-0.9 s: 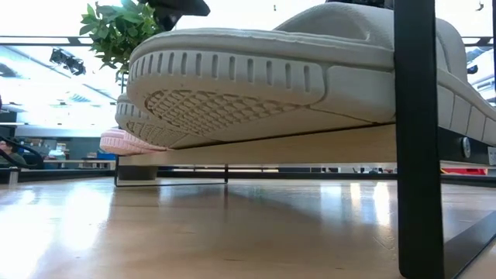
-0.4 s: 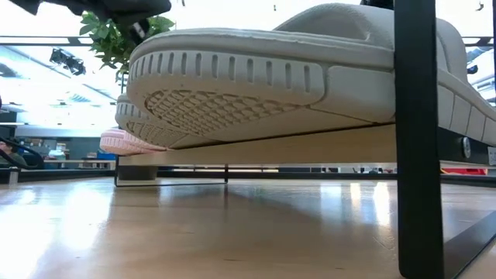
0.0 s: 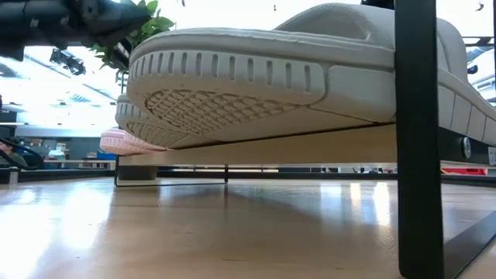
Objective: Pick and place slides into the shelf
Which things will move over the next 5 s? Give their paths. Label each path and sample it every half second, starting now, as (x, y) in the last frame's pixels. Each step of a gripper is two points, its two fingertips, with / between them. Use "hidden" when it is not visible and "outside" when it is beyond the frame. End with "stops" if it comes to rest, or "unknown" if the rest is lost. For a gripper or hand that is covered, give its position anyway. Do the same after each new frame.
left gripper: (151, 14)/(149, 17) (142, 30)/(140, 34) (129, 26)/(128, 30) (122, 35)/(120, 39) (123, 45)/(121, 49) (124, 55)/(122, 58) (125, 60)/(123, 64) stops
right gripper: (336, 47)/(333, 50) (336, 47)/(333, 50) (335, 47)/(332, 50) (333, 47)/(330, 50) (336, 46)/(333, 49) (338, 45)/(335, 48) (355, 43)/(352, 46) (390, 47)/(387, 50) (415, 56)/(412, 59) (422, 61)/(419, 64) (426, 66)/(423, 69)

